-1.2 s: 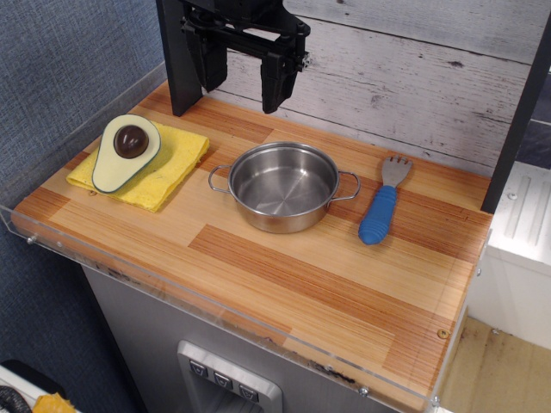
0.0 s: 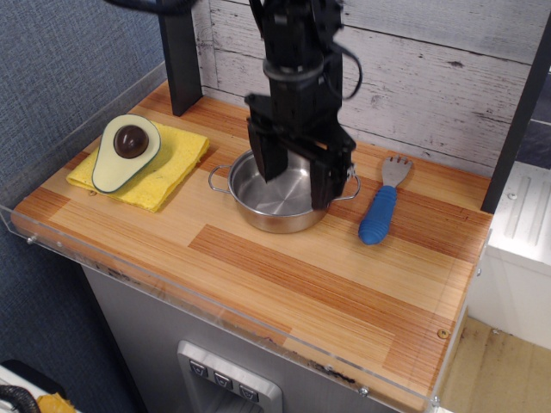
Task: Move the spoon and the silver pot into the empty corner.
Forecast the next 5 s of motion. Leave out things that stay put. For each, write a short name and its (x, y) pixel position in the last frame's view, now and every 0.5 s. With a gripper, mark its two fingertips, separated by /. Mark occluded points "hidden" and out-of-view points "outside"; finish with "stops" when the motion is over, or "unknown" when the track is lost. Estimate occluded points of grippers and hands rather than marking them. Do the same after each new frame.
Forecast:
silver pot: (283, 187) (283, 187) (272, 191) (260, 193) (284, 196) (357, 218) (376, 270) (352, 294) (339, 296) (344, 299) (347, 299)
blue-handled fork: (383, 201) (383, 201) (383, 201) (383, 201) (383, 201) hidden (316, 242) (321, 273) (314, 257) stops
black robot gripper: (269, 180)/(321, 209) (276, 207)/(323, 238) (286, 220)/(311, 240) (286, 213)/(300, 226) (316, 206)/(330, 217) (395, 234)/(410, 245) (417, 299)/(432, 311) (393, 318)/(408, 330) (377, 317)/(398, 332) (376, 292)/(416, 317) (383, 187)/(451, 237)

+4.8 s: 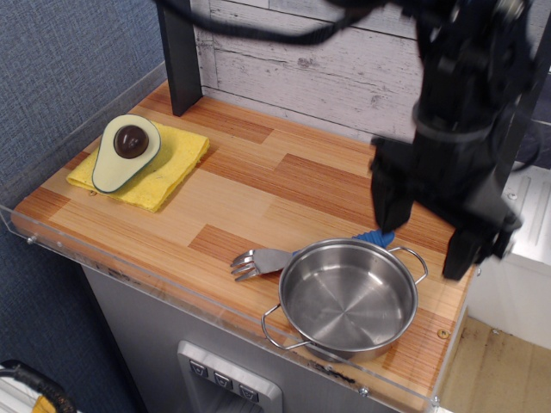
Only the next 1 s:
black robot gripper: (387, 232)/(453, 279) (341, 154)/(413, 195) (293, 123)/(368, 151)

